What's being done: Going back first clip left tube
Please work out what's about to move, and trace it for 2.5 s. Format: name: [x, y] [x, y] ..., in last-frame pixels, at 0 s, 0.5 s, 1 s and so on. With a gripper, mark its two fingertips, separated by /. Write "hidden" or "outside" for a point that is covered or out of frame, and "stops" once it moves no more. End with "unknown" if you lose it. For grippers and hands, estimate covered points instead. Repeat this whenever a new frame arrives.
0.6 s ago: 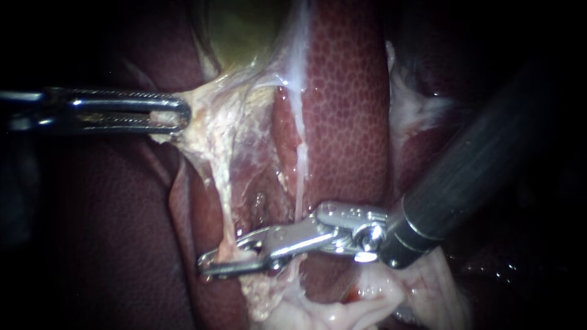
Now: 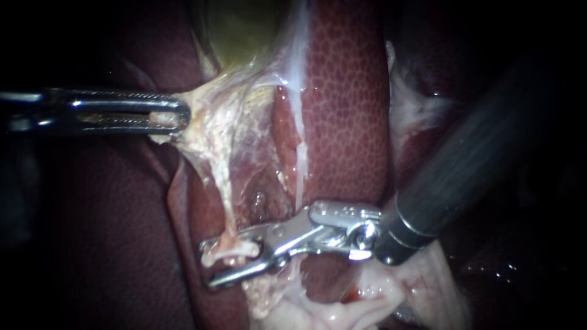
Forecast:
white surgical clip: [230, 251] [233, 250] [236, 250] [245, 249] [258, 247] [266, 247]
gallbladder neck with pale duct: [216, 147] [216, 147] [215, 148] [227, 152] [249, 157] [261, 160]
left gripper: [189, 111]/[187, 120] [188, 111]/[186, 121] [187, 112]/[185, 122] [206, 119]/[204, 128] [240, 131]/[237, 139] [260, 138]/[257, 146]
right gripper: [202, 246]/[209, 284] [251, 211]/[260, 255] [300, 176]/[310, 226] [326, 162]/[338, 215] [337, 162]/[350, 216] [343, 161]/[358, 217]

